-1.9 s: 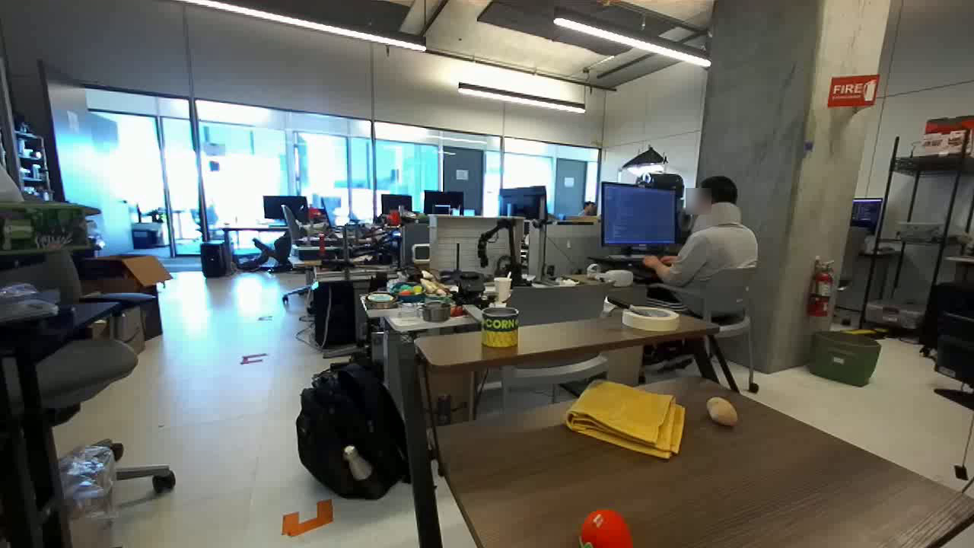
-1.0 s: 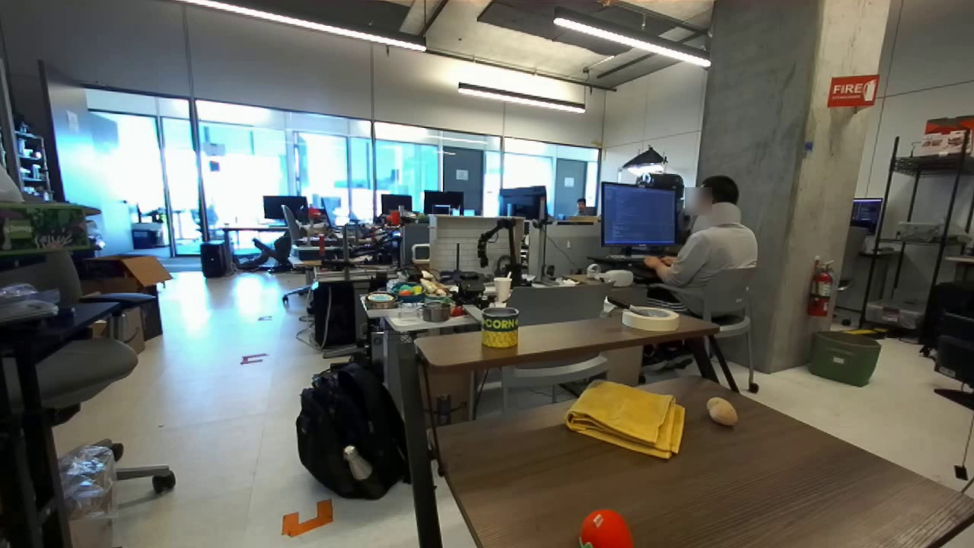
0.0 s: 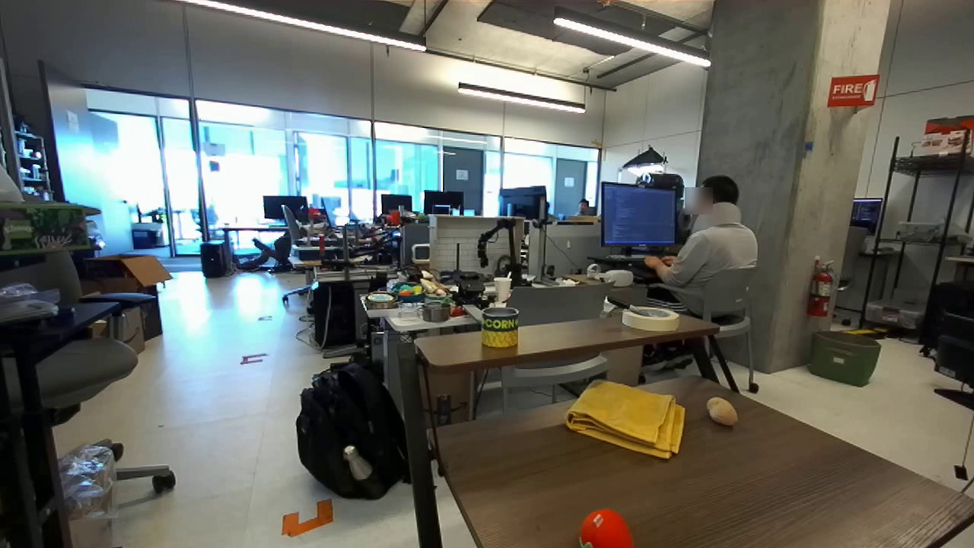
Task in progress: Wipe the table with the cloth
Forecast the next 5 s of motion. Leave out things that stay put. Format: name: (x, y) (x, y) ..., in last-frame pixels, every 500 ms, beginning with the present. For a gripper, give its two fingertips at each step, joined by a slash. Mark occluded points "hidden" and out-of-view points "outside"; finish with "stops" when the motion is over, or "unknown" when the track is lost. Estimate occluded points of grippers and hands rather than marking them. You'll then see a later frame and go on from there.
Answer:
gripper: outside outside outside outside/(951, 202) (892, 299)/(828, 311) (885, 304)/(828, 318) (815, 336)/(792, 356) (789, 379)/(778, 398) (777, 387)/(749, 401) (746, 398)/(704, 407) (734, 392)/(689, 398)

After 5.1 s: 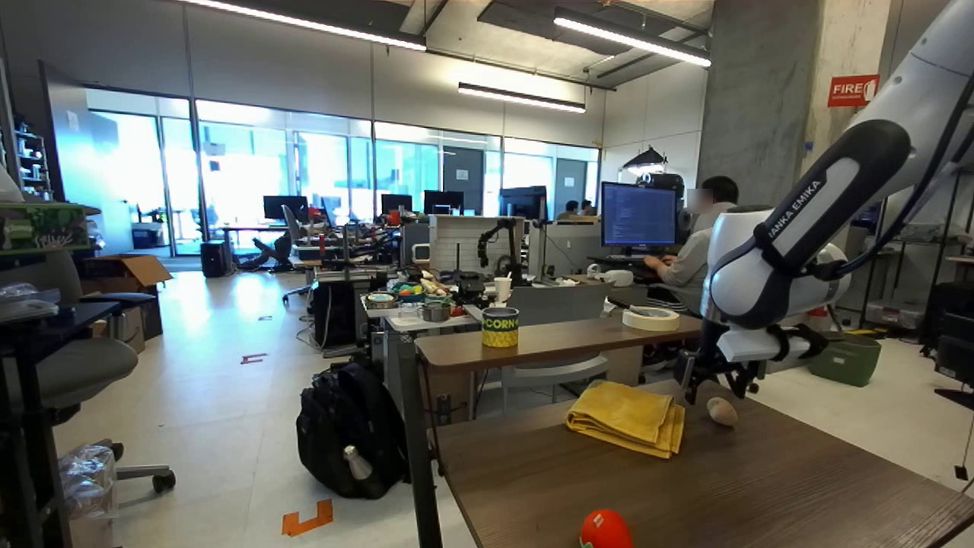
beige potato: (721, 411) (721, 411) (698, 395) (640, 375) (576, 415) (555, 473) (566, 490) stops
gripper: (737, 396)/(692, 402) (738, 419)/(706, 423) (708, 411)/(699, 412) (646, 372)/(639, 372) (574, 427)/(564, 429) (562, 487)/(551, 491) (580, 498)/(560, 506) (608, 398)/(562, 415) (641, 346)/(594, 364) (628, 366)/(583, 374) (624, 369)/(580, 368)

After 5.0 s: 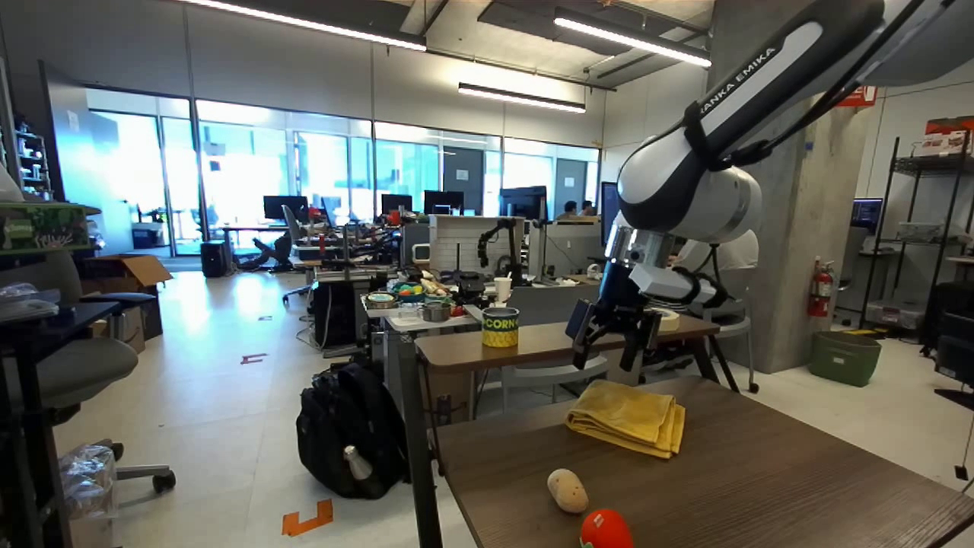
yellow cloth: (627, 419) (627, 419) (627, 419) (634, 415) (644, 410) (654, 405) (709, 394) (702, 396) (696, 419) (712, 445) (726, 457)
gripper: (624, 369)/(580, 368) (624, 371)/(581, 370) (658, 390)/(615, 390) (651, 409)/(607, 408) (659, 422)/(617, 427) (673, 413)/(632, 419) (728, 396)/(691, 408) (709, 393)/(684, 412) (693, 408)/(683, 433) (733, 438)/(737, 466) (812, 456)/(817, 488)

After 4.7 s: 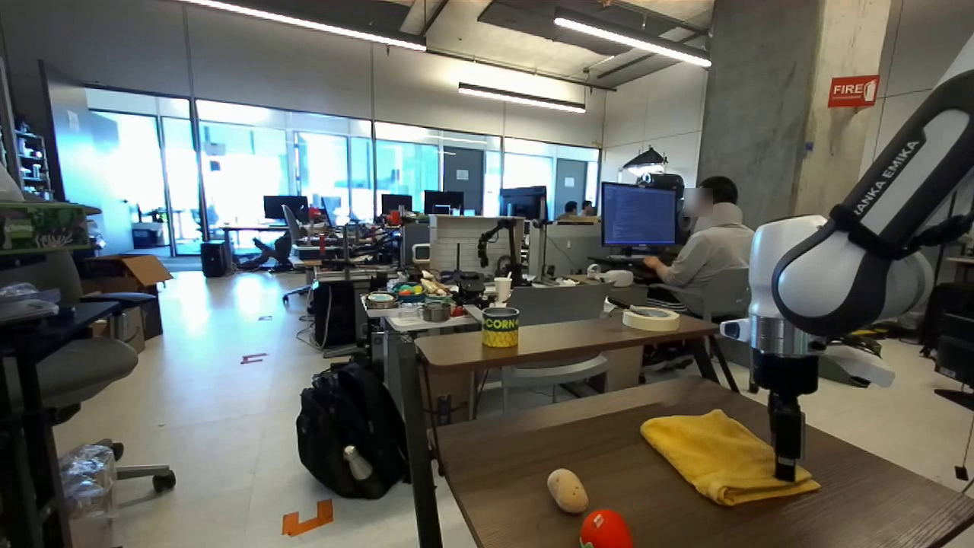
yellow cloth: (726, 457) (726, 457) (726, 457) (733, 459) (767, 468) (801, 478) (814, 476) (806, 464) (799, 452) (759, 481) (738, 508)
gripper: (780, 448)/(785, 478) (810, 456)/(814, 487) (750, 433)/(732, 448) (733, 438)/(710, 453) (798, 450)/(778, 472) (811, 455)/(801, 482) (812, 495)/(830, 541) (810, 451)/(809, 487) (829, 438)/(820, 469) (761, 461)/(759, 494) (763, 513)/outside

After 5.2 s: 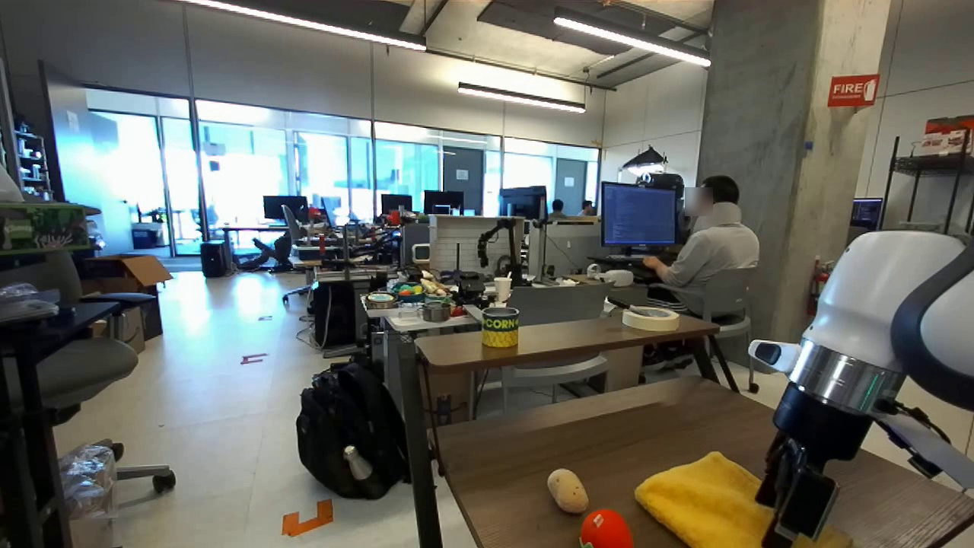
yellow cloth: (740, 511) (831, 462) (837, 449) (820, 460) (796, 480) (772, 499) (729, 466) (719, 436) (686, 434) (612, 450) (592, 449)
gripper: (763, 507)/outside (846, 460)/(845, 495) (859, 448)/(855, 482) (801, 455)/(804, 489) (782, 494)/(793, 535) (773, 500)/(776, 538) (711, 478)/(687, 510) (727, 443)/(689, 459) (723, 439)/(681, 448) (627, 457)/(583, 470) (585, 461)/(539, 480)

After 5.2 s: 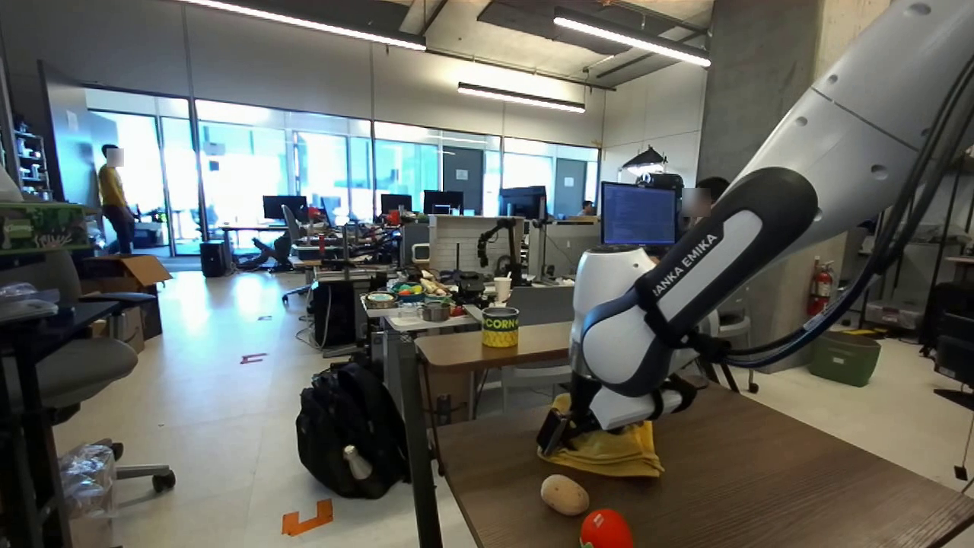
yellow cloth: (604, 441) (664, 430) (685, 453) (730, 485) (797, 515) (843, 475) (778, 475) (704, 477) (713, 447) (682, 442) (614, 452)
gripper: (610, 450)/(566, 466) (680, 433)/(637, 448) (682, 454)/(651, 477) (713, 528)/outside (800, 525)/outside (846, 474)/(830, 514) (790, 488)/(773, 529) (691, 499)/(657, 533) (727, 451)/(684, 466) (702, 449)/(657, 460) (614, 464)/(566, 477)

